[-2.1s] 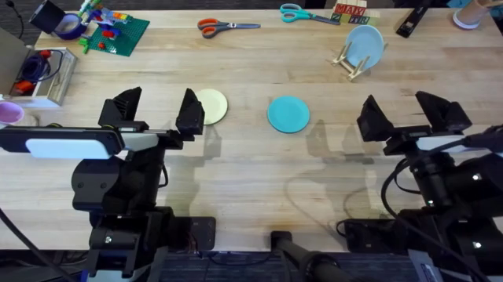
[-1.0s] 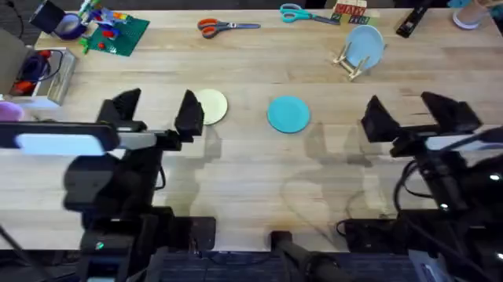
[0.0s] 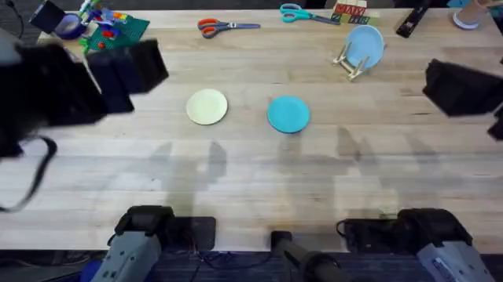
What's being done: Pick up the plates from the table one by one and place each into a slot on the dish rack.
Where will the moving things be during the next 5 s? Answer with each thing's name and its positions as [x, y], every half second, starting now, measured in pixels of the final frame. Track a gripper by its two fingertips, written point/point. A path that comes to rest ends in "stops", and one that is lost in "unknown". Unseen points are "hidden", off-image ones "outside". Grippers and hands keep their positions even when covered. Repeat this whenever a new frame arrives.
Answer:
robot's left gripper: [83, 62]/[147, 52] [113, 64]/[169, 54] [161, 65]/[162, 65] [192, 69]/[192, 69] [217, 85]/[217, 85] [261, 93]/[261, 93] [271, 102]/[271, 102] [272, 104]/[272, 104] [275, 102]/[275, 102] [277, 109]/[277, 109] [281, 110]/[281, 110]
robot's right gripper: [439, 62]/outside [405, 60]/[459, 59] [397, 62]/[447, 61] [397, 62]/[447, 61] [397, 62]/[447, 61] [397, 62]/[447, 61] [397, 62]/[447, 61] [397, 62]/[447, 61] [397, 62]/[447, 61] [397, 62]/[447, 61] [392, 63]/[440, 64]

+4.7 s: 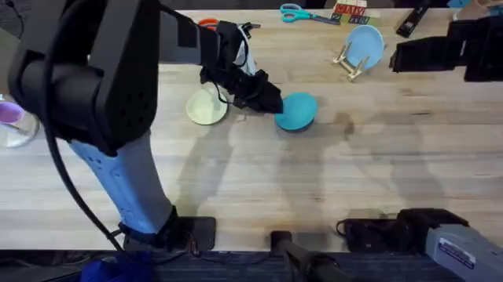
teal plate: [296, 111] [297, 111] [297, 111] [297, 111] [297, 111] [297, 111] [297, 110] [295, 108] [295, 108] [310, 93] [345, 55]
robot's left gripper: [280, 110]/[280, 110] [281, 110]/[281, 110] [281, 109]/[281, 109] [281, 109]/[281, 109] [281, 109]/[281, 109] [281, 109]/[281, 109] [281, 109]/[281, 109] [281, 108]/[281, 108] [276, 102]/[276, 102] [251, 64]/[251, 64] [200, 78]/[200, 78]
robot's right gripper: [397, 62]/[447, 61] [371, 67]/[412, 72] [337, 79]/[367, 92] [303, 86]/[331, 98] [296, 107]/[321, 122] [292, 101]/[315, 116] [301, 107]/[308, 112] [304, 106]/[304, 106] [301, 106]/[301, 106] [311, 93]/[311, 93] [342, 40]/[342, 40]

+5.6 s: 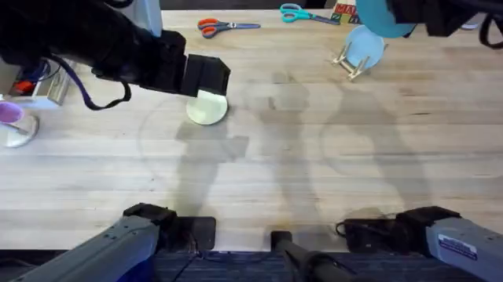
teal plate: [387, 9] [401, 13] [408, 8] [407, 2] [406, 0] [393, 12] [386, 17] [379, 25] [374, 30] [370, 35] [367, 38]
robot's right gripper: outside [404, 5]/[404, 5] outside outside outside [397, 4]/[397, 4] [389, 10]/[389, 10] [383, 19]/[383, 19] [378, 24]/[378, 24] [372, 29]/[372, 29] [371, 30]/[371, 30]

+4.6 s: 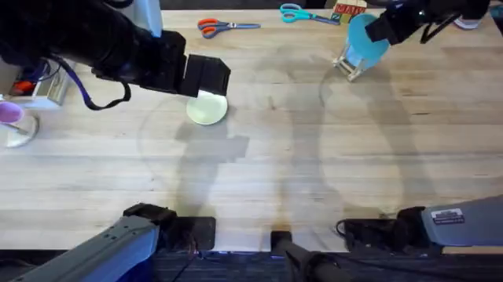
teal plate: [369, 36] [366, 38] [365, 44] [363, 46] [361, 48] [359, 50] stops
robot's right gripper: [372, 30]/[372, 30] [370, 32]/[370, 32] [367, 37]/[367, 37] [366, 41]/[366, 41] [363, 45]/[366, 43] [361, 44]/[367, 40] [378, 18]/[385, 12] [372, 0]/outside [319, 26]/[352, 12] [295, 30]/[334, 23] [294, 30]/[333, 24]

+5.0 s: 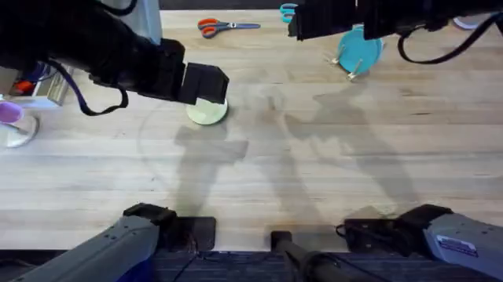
robot's left gripper: [164, 87]/[212, 94] [187, 94]/[187, 94] [194, 83]/[194, 83] [178, 93]/[178, 93] [184, 91]/[184, 91] [187, 91]/[187, 91] [188, 95]/[188, 95] stops

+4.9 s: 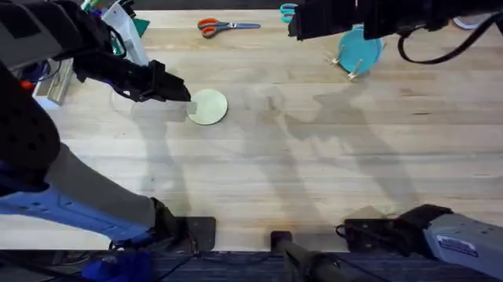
robot's left gripper: [188, 96]/[188, 96] [187, 95]/[187, 94] [195, 101]/[195, 101] [200, 99]/[200, 99] stops
robot's right gripper: [294, 30]/[333, 24] [294, 30]/[333, 24] [294, 30]/[333, 24] [294, 29]/[333, 24] [277, 43]/[313, 55] [250, 78]/[284, 90] [233, 79]/[266, 93] [220, 84]/[251, 98] [205, 92]/[235, 106] stops

